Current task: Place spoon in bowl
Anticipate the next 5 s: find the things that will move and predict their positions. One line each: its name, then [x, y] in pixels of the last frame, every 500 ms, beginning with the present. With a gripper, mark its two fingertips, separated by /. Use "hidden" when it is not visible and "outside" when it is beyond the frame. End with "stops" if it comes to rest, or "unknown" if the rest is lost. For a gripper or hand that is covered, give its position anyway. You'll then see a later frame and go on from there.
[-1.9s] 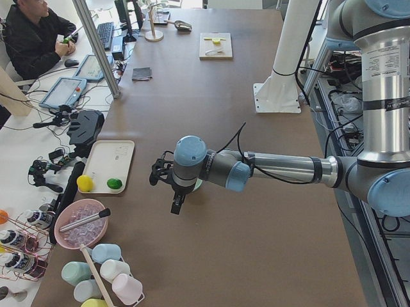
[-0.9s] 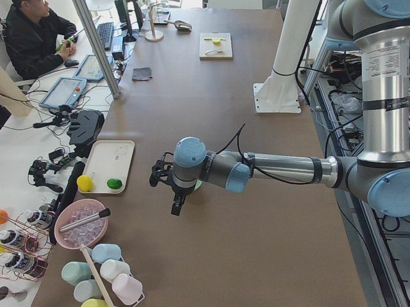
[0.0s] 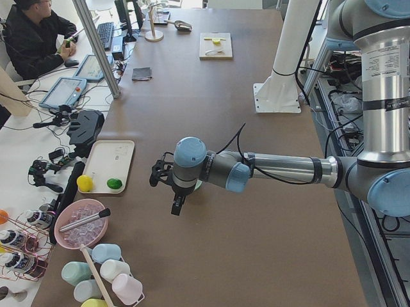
robot's left gripper: [176, 211]/[183, 189] [176, 210]/[183, 189] [176, 210]/[183, 189] [176, 211]/[183, 189] [176, 210]/[183, 188] [169, 196]/[178, 176] [165, 181]/[174, 162] [167, 191]/[174, 172] [171, 193]/[177, 175] [178, 195]/[185, 177] [182, 197]/[188, 181]
robot's right gripper: [206, 8]/[207, 4] [206, 8]/[207, 4] [205, 8]/[206, 4] [205, 8]/[206, 4] [205, 8]/[206, 4] [204, 7]/[205, 3] [204, 8]/[205, 3] [202, 7]/[203, 3] [196, 7]/[196, 3] [198, 11]/[198, 7] [201, 19]/[199, 15]

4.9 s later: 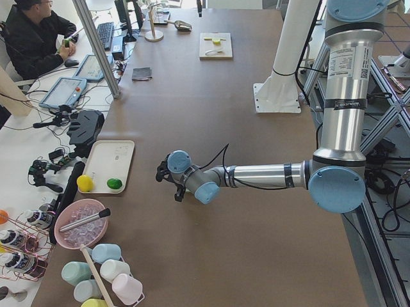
robot's left gripper: [181, 197]/[187, 179] [184, 197]/[189, 184] [185, 188]/[185, 187] [175, 161]/[175, 161] [185, 124]/[185, 123] [194, 104]/[194, 103] [199, 100]/[199, 99] [201, 100]/[201, 100] [202, 96]/[201, 85] [198, 96]/[200, 84] [196, 98]/[200, 85]
robot's right gripper: [200, 17]/[199, 13] [201, 23]/[200, 18] [200, 24]/[200, 19] [200, 26]/[200, 21] [198, 33]/[199, 28] [199, 38]/[199, 33] [201, 40]/[200, 35] [201, 41]/[201, 36] [203, 44]/[202, 39] [208, 51]/[206, 45] [211, 53]/[209, 47]

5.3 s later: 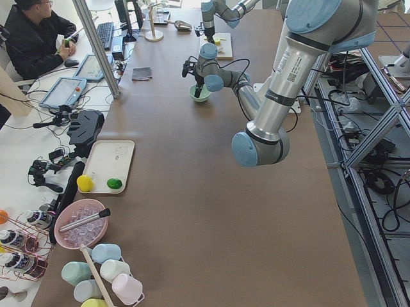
white spoon: [215, 51] [215, 51] [215, 51] [214, 51] [208, 51] [201, 52] [196, 61] [194, 76] [194, 81] [195, 85] [195, 89]
robot's left gripper: [196, 98]/[200, 85] [197, 97]/[200, 84] [197, 97]/[200, 85] [197, 97]/[200, 85] [190, 107]/[195, 94] [179, 124]/[184, 111] [170, 149]/[174, 135] [174, 169]/[178, 154] [174, 175]/[178, 160] stops
robot's right gripper: [212, 54]/[210, 48] [214, 54]/[212, 50] [213, 54]/[212, 52] [211, 52]/[211, 51] [205, 47]/[205, 46] [197, 50]/[197, 49] [194, 63]/[193, 62] [190, 77]/[190, 76] [191, 83]/[192, 82] [191, 87]/[191, 85] [190, 88]/[191, 83]

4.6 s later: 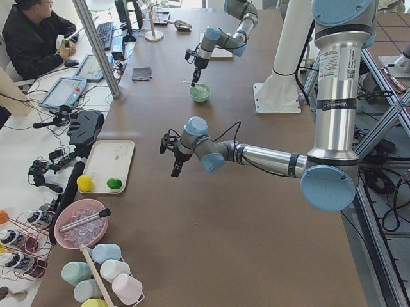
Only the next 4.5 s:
robot's left gripper: [173, 176]/[177, 160] [173, 176]/[177, 160] [173, 175]/[178, 159] [169, 191]/[177, 175] [168, 201]/[176, 183] [170, 206]/[175, 186] [171, 208]/[176, 187] [172, 209]/[176, 188] [175, 209]/[178, 187] [179, 211]/[182, 189]
robot's right gripper: [191, 87]/[191, 86] [190, 88]/[191, 82] [190, 75]/[191, 69] [195, 54]/[195, 48] [196, 35]/[195, 29] [193, 19]/[194, 14] [194, 13]/[195, 8] stops

